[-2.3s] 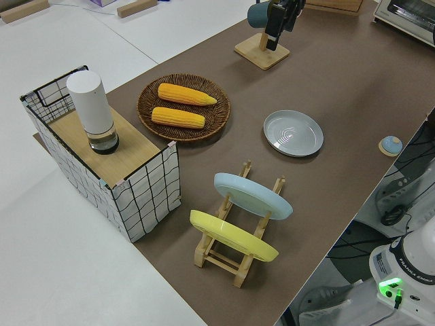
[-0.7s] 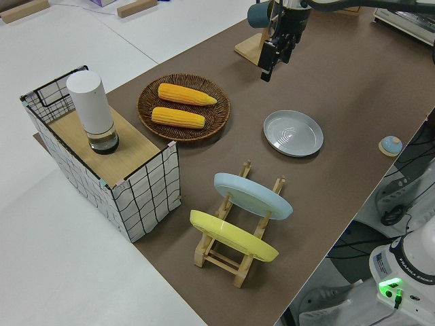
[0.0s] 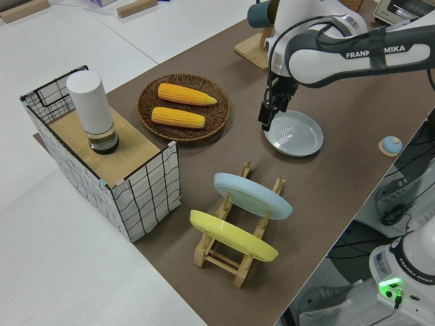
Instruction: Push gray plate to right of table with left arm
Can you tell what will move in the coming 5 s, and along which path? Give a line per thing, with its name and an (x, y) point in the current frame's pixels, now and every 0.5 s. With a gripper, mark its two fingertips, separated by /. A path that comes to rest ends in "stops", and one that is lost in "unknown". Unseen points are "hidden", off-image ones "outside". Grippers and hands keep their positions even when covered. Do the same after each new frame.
gray plate: (294, 133) (293, 133) (292, 133) (291, 131) (288, 129) (286, 126) (290, 121) (295, 116) (307, 105) (319, 94) (330, 84)
black robot gripper: (265, 130)/(281, 111) (266, 136)/(277, 123) (266, 143)/(273, 135) (267, 147)/(270, 143) (269, 145)/(271, 141) (271, 143)/(273, 139) (276, 139)/(278, 135) (283, 134)/(285, 130) (297, 122)/(299, 119) (311, 110)/(313, 107) (324, 101)/(325, 97)

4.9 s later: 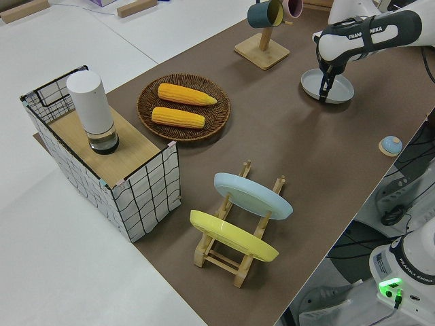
gray plate: (328, 86) (335, 81) (342, 76) (350, 72) (359, 68) (363, 66) stops
black robot gripper: (322, 102)/(323, 98) (330, 98)/(331, 94) (339, 93)/(340, 90) (348, 89)/(349, 85) (358, 85)/(358, 82) (363, 82)/(363, 79) (363, 81)/(365, 77) (363, 81)/(367, 75) (362, 71)/(368, 62) (361, 51)/(367, 39) (352, 40)/(359, 27)

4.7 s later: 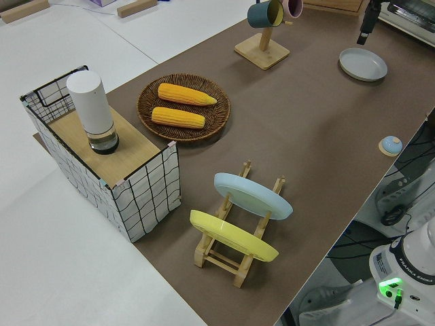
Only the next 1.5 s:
black robot gripper: (360, 44)/(367, 32) (348, 38)/(355, 25) (317, 40)/(331, 25) (287, 43)/(308, 25)

